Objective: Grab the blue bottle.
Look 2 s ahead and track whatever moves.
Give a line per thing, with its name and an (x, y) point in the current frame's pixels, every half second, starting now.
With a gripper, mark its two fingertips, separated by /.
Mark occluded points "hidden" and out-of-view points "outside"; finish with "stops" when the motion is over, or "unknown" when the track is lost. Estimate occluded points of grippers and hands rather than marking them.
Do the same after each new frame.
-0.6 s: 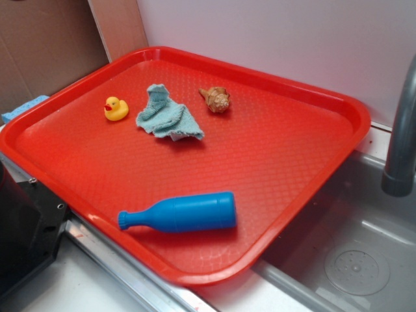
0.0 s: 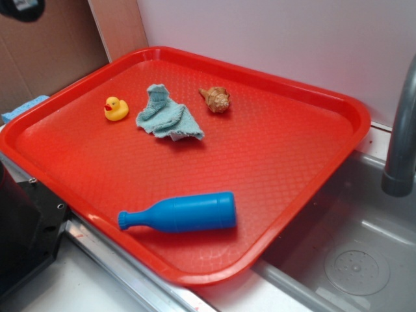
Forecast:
robot's right gripper: (10, 15)/(41, 24) (96, 77)/(111, 98) (167, 143)/(180, 181) (193, 199)/(203, 245) (189, 211)/(199, 249)

